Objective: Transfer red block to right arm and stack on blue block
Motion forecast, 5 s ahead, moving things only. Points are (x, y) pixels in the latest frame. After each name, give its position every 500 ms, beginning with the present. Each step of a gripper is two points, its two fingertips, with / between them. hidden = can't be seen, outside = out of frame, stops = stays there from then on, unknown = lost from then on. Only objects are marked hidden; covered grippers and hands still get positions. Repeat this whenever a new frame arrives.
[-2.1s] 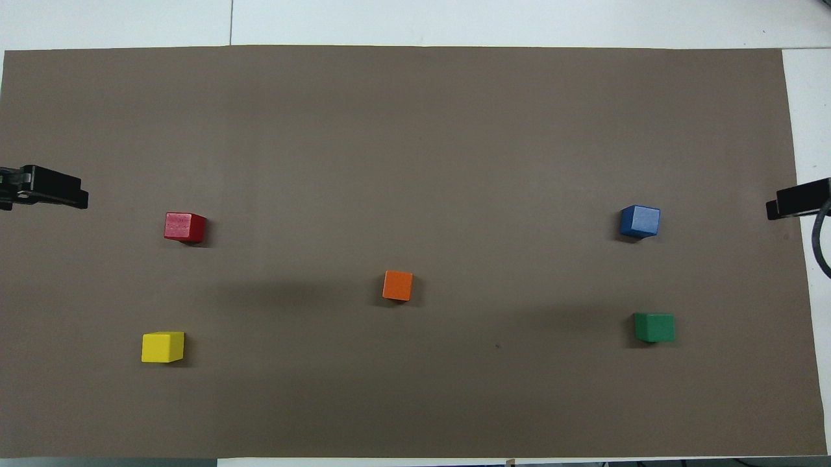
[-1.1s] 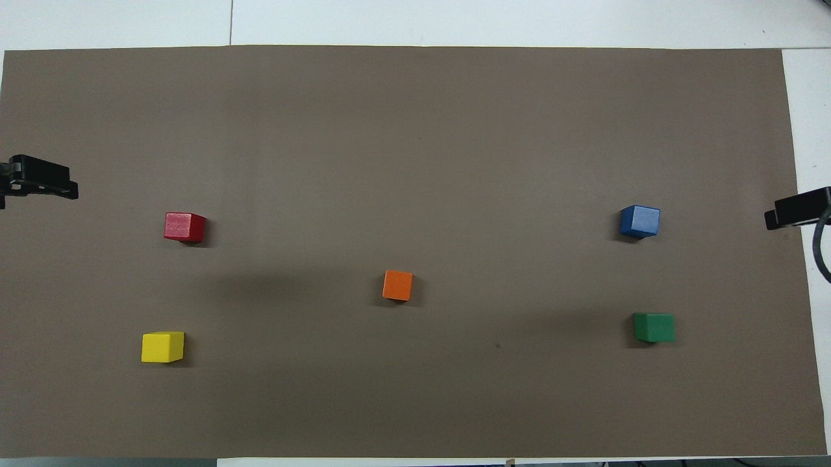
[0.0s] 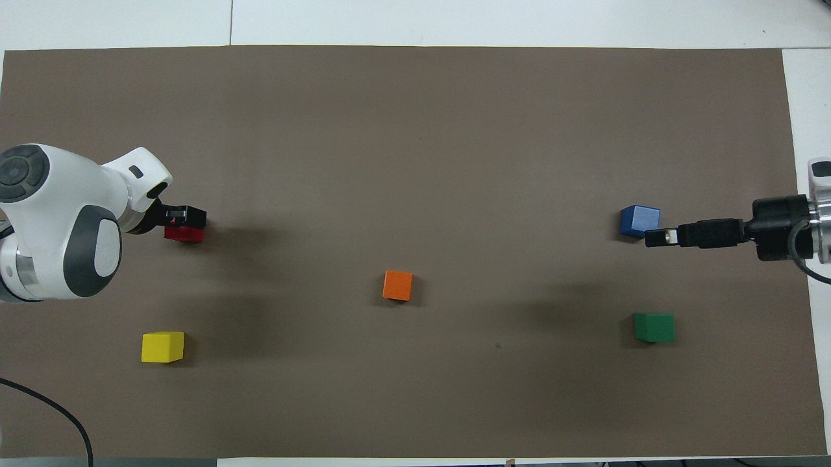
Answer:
red block: (184, 227) (184, 227) (184, 230) (230, 246) (330, 267) (410, 293) (420, 313) (420, 321) (424, 332) (424, 341) (424, 340)
robot's left gripper: (198, 220)/(151, 220) (202, 222)/(166, 223) (195, 218)/(169, 227) (242, 227)/(215, 253) (339, 248)/(332, 288) (420, 274)/(422, 316) (418, 296)/(422, 336) (418, 299)/(422, 339) (425, 309)/(427, 349) (424, 318)/(425, 359) (420, 311)/(421, 369)
robot's right gripper: (657, 238)/(644, 238) (586, 242)/(594, 240) (542, 275)/(575, 274) (485, 292)/(531, 293) (444, 313)/(493, 321) (415, 329)/(465, 339) (408, 335)/(460, 344) (405, 327)/(459, 337) (403, 324)/(453, 334) (401, 332)/(435, 337) (403, 328)/(435, 333)

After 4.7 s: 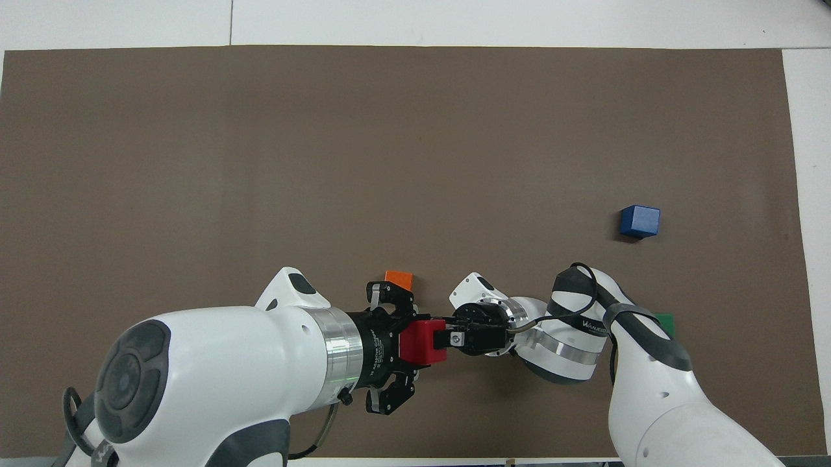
red block: (423, 342) (424, 339) (418, 327) (404, 299) (384, 265) (363, 247) (358, 253) (430, 268) (532, 279) (636, 258) (654, 238)
robot's left gripper: (424, 318)/(424, 359) (405, 295)/(407, 368) (288, 228)/(278, 298) (162, 188)/(123, 242) (86, 203)/(15, 230) (83, 224)/(6, 235) (89, 220)/(15, 231) (96, 202)/(22, 211) (109, 198)/(38, 207) (101, 202)/(30, 212) (101, 203)/(29, 212)
robot's right gripper: (400, 332)/(435, 337) (404, 326)/(437, 332) (401, 319)/(432, 325) (388, 290)/(416, 294) (369, 253)/(388, 250) (337, 232)/(340, 218) (361, 250)/(344, 240) (432, 260)/(404, 254) (542, 272)/(509, 272) (647, 250)/(610, 250) (674, 230)/(642, 226)

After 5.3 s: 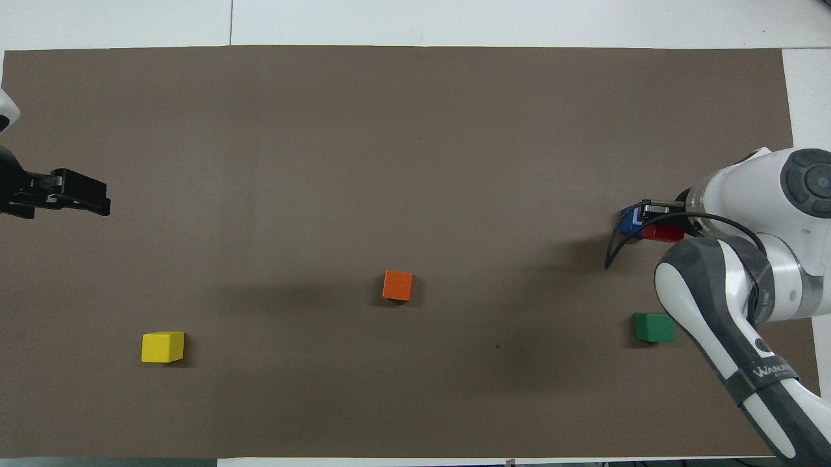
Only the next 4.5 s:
robot's right gripper: (678, 220)/(647, 216) (666, 214)/(638, 209) (665, 215)/(637, 210) (663, 212)/(636, 206) (664, 212)/(635, 206) (673, 213)/(633, 204) (689, 195)/(639, 185) (747, 172)/(683, 171) (793, 214)/(722, 217) (819, 215)/(746, 217)

